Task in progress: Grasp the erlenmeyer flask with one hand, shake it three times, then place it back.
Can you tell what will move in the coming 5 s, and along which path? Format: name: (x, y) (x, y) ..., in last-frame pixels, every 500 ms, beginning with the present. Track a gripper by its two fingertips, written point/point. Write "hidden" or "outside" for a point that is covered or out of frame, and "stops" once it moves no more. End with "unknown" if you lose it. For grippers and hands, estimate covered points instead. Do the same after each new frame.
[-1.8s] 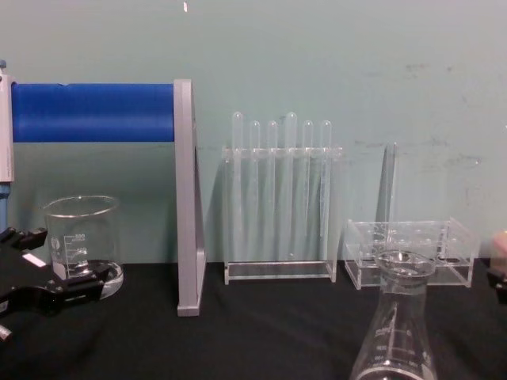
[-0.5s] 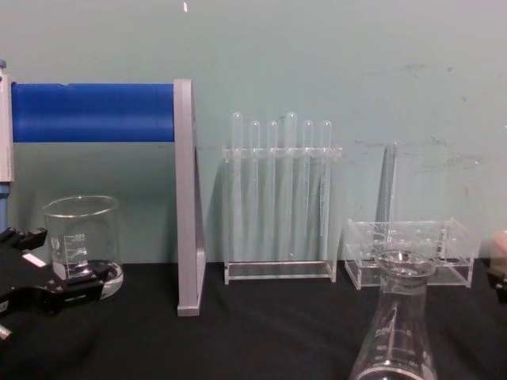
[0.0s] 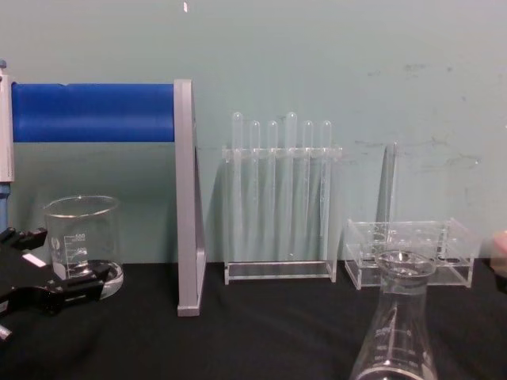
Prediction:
glass erlenmeyer flask: (397, 344) (397, 344) (397, 344) (397, 344) (397, 344) (397, 344) (398, 343) (406, 328) (413, 302) (411, 287) (401, 276)
robot's right gripper: (500, 274)/outside (489, 284)/outside (434, 311)/(487, 272) (388, 313)/(442, 276) (361, 295)/(416, 265) (358, 294)/(414, 265) (364, 289)/(405, 268) (378, 278)/(403, 266) (396, 209)/(422, 199) (403, 191)/(430, 182) (378, 199)/(405, 189)

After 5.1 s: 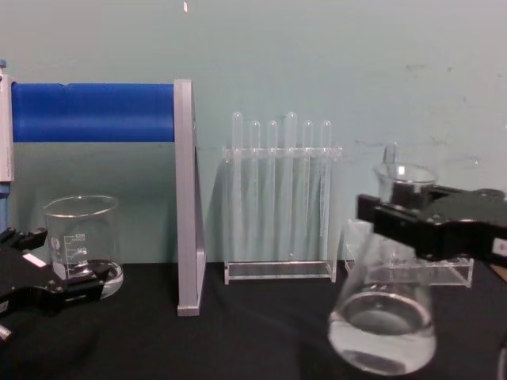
glass erlenmeyer flask: (387, 279) (369, 286) (351, 292) (412, 261) (421, 256) (413, 259) (372, 277) (335, 299) (357, 293) (408, 271) (460, 249)
robot's right gripper: (360, 201)/(388, 190) (293, 222)/(322, 207) (301, 221)/(331, 207) (389, 188)/(416, 179) (448, 173)/(475, 166) (421, 180)/(448, 172) (342, 200)/(370, 189) (295, 224)/(324, 209) (325, 213)/(354, 201) (400, 188)/(427, 179) (457, 176)/(485, 170)

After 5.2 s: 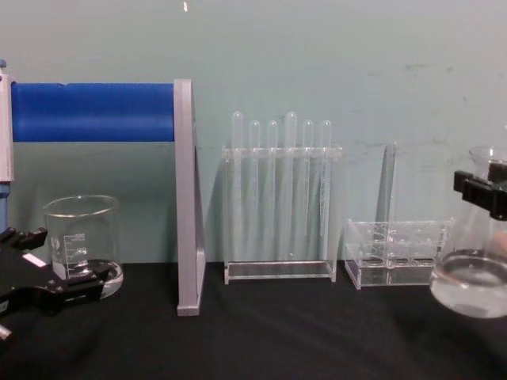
glass erlenmeyer flask: (480, 240) (435, 258) (390, 276) (349, 294) (339, 299) (377, 269) (434, 245) (472, 229) (436, 244) (411, 257) (402, 272)
robot's right gripper: (461, 177)/(489, 171) (420, 184)/(448, 177) (358, 202)/(386, 193) (320, 214)/(348, 201) (300, 222)/(330, 207) (355, 190)/(383, 180) (429, 168)/(456, 160) (463, 162)/(491, 155) (424, 174)/(451, 166) (385, 185)/(413, 176) (378, 198)/(406, 188)

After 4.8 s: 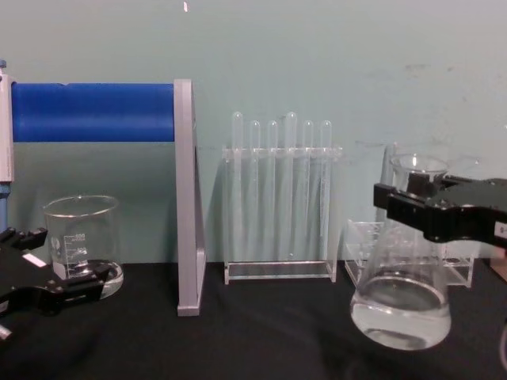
glass erlenmeyer flask: (406, 261) (396, 287) (386, 306) (377, 325) (375, 336) stops
robot's right gripper: (381, 190)/(409, 180) (371, 217)/(398, 206) (363, 241)/(390, 230) (352, 266)/(379, 254) (349, 280)/(375, 267) (349, 282)/(375, 269) (348, 283)/(377, 269) (335, 290)/(390, 263) (334, 291)/(392, 262) (351, 302)/(407, 270) (404, 331)/(455, 292)

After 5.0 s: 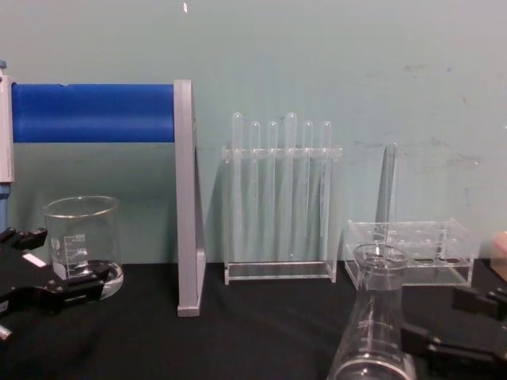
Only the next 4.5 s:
robot's right gripper: (404, 331)/(455, 292) (452, 323)/(503, 288) (471, 264)/outside (458, 228)/outside (450, 248)/outside (446, 269)/(503, 235) stops

